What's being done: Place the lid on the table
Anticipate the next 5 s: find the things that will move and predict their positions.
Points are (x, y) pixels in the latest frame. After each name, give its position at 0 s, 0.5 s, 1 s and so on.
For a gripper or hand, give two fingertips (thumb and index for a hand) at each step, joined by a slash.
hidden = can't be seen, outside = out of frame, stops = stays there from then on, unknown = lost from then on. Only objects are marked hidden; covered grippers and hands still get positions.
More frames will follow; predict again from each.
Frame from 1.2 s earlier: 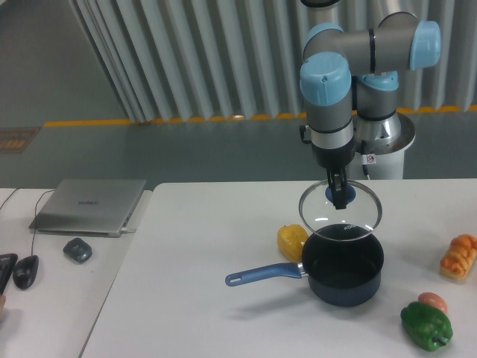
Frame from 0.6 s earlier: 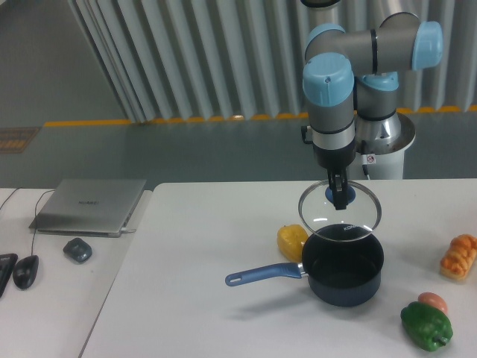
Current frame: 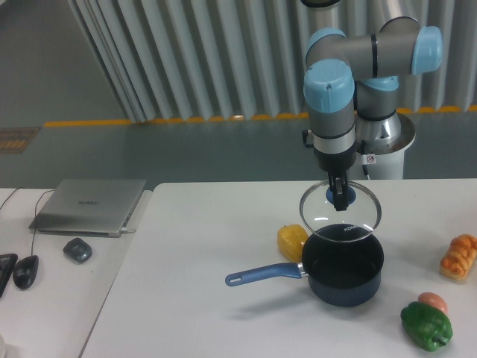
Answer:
glass lid with blue knob: (341, 211) (341, 210) (350, 209) (363, 206) (378, 203) (392, 202) (398, 205) (400, 209) (403, 214) (398, 217) (395, 219)
gripper: (340, 205)/(339, 194) (341, 204)/(340, 193) (348, 204)/(348, 193) (362, 201)/(362, 190) (377, 198)/(378, 186) (391, 197)/(393, 185) (402, 196)/(404, 184) (409, 205)/(411, 193) (402, 211)/(404, 199) (392, 217)/(394, 205) (390, 218)/(391, 206)

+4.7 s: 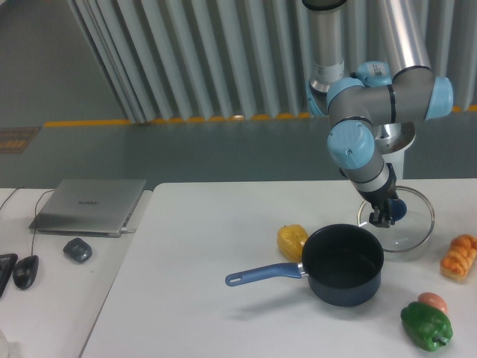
glass lid with blue knob: (396, 219) (394, 220) (388, 224) (388, 225) (390, 225) (386, 230) (380, 238) (358, 248) stops
dark blue saucepan: (337, 266) (337, 266) (335, 267) (335, 268) (335, 268) (329, 271) (320, 277) (294, 286) stops
human hand: outside outside outside outside outside outside (227, 293)/(229, 276) (201, 302)/(204, 285) (151, 355)/(157, 342) outside outside
gripper: (391, 218)/(393, 205) (389, 219)/(390, 207) (383, 223)/(383, 211) (381, 225)/(381, 212) (383, 224)/(384, 212) (381, 226)/(381, 213) (372, 237)/(372, 224) (355, 246)/(355, 234) (360, 242)/(361, 230) (357, 246)/(358, 227) (356, 248)/(357, 217)

